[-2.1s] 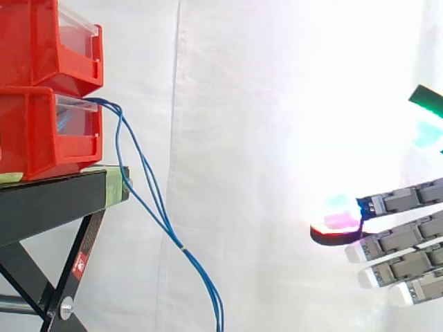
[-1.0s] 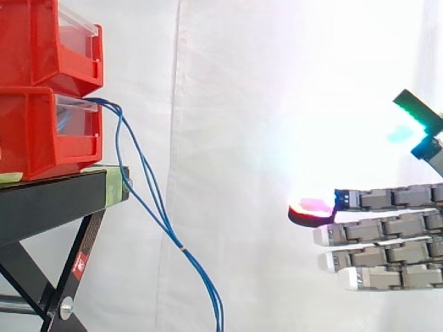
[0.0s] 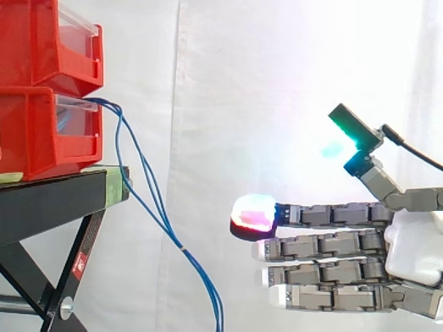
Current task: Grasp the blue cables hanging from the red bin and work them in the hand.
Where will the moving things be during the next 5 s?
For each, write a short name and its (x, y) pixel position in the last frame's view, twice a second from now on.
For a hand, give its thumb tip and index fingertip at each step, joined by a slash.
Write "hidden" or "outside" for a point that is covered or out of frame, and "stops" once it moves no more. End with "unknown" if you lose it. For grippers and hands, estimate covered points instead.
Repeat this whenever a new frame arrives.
blue cable bundle: (170, 232) (169, 232) (169, 232) (160, 232) (129, 232) (143, 219) (145, 211) (150, 211) (155, 232) (149, 231) (99, 240)
five-fingered robot hand: (319, 131)/(233, 210) (292, 159)/(208, 236) (264, 187)/(183, 261) (235, 207)/(155, 283) (204, 197)/(120, 287) (196, 188)/(108, 285) (199, 164)/(118, 268) (218, 143)/(138, 245) (250, 131)/(161, 224) (306, 111)/(201, 205) (349, 117)/(235, 203)

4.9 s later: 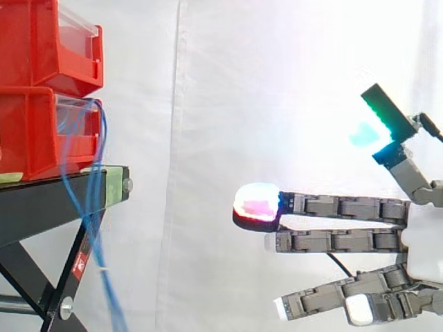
blue cable bundle: (94, 239) (118, 245) (109, 246) (111, 247) (104, 247) (98, 243) (124, 241) (180, 237) (217, 221) (235, 200) (245, 200)
five-fingered robot hand: (350, 112)/(235, 198) (347, 137)/(235, 223) (251, 164)/(151, 245) (203, 164)/(112, 244) (183, 189)/(89, 270) (167, 216)/(69, 300) (175, 208)/(74, 300) (211, 170)/(116, 260) (233, 155)/(142, 247) (232, 130)/(148, 221) (224, 133)/(157, 217)

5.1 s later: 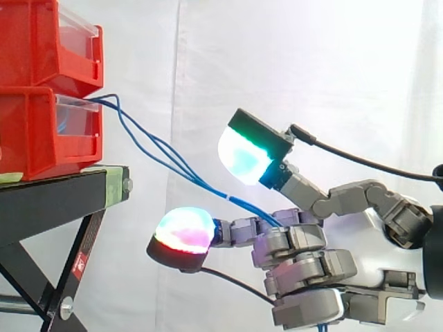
blue cable bundle: (246, 206) (255, 183) (259, 169) (260, 162) (259, 162) (256, 167) (254, 171) (250, 167) (246, 162) (243, 160) (248, 157)
five-fingered robot hand: (221, 142)/(160, 223) (228, 121)/(180, 193) (231, 112)/(204, 165) (232, 111)/(210, 159) (229, 114)/(211, 159) (224, 118)/(206, 163) (218, 122)/(202, 167) (212, 117)/(196, 160) (206, 111)/(190, 151) (194, 116)/(185, 148) (194, 121)/(188, 148)

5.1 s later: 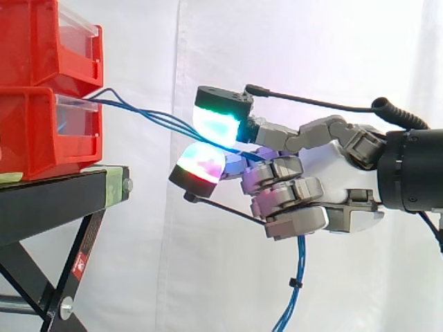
blue cable bundle: (250, 156) (252, 140) (253, 127) (251, 127) (249, 127) (248, 126) (250, 123) (251, 119) (248, 109) (245, 99) (243, 94)
five-fingered robot hand: (195, 122)/(190, 148) (195, 106)/(191, 129) (195, 93)/(192, 114) (195, 98)/(187, 114) (196, 102)/(182, 113) (196, 102)/(180, 112) (198, 82)/(186, 107) (199, 64)/(191, 100) (195, 53)/(190, 86) (191, 42)/(189, 72) (188, 33)/(187, 64)

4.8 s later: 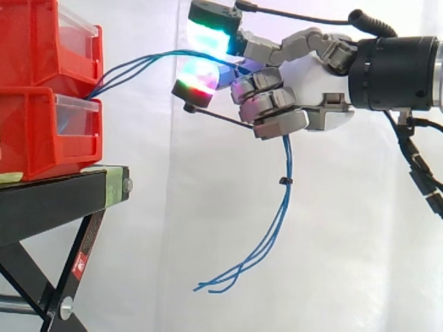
blue cable bundle: (243, 93) (242, 94) (241, 94) (241, 95) (239, 97) (238, 99) (239, 101) (241, 103) (241, 104) (242, 106) (240, 97)
five-fingered robot hand: (188, 36)/(188, 63) (188, 28)/(184, 65) (188, 19)/(180, 66) (187, 18)/(176, 69) (183, 45)/(172, 76) (180, 67)/(168, 82) (182, 73)/(161, 86) (181, 74)/(156, 88) (180, 73)/(153, 88) (179, 72)/(150, 89) (182, 62)/(154, 74)

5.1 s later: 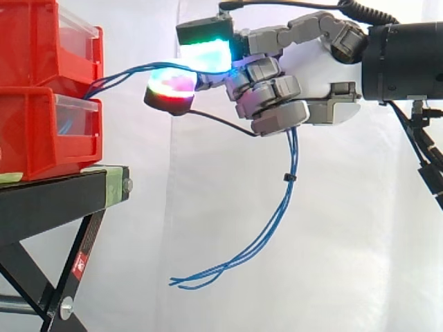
blue cable bundle: (240, 95) (241, 97) (240, 85) (243, 80) (247, 78) (249, 77) (252, 79) (254, 83) (252, 85) stops
five-fingered robot hand: (183, 59)/(155, 71) (187, 65)/(157, 71) (190, 47)/(156, 55) (191, 30)/(161, 48) (191, 16)/(168, 45) (191, 15)/(172, 43) (195, 18)/(178, 47) (198, 21)/(186, 56) (194, 44)/(185, 61) (195, 45)/(183, 60) (197, 48)/(180, 59)

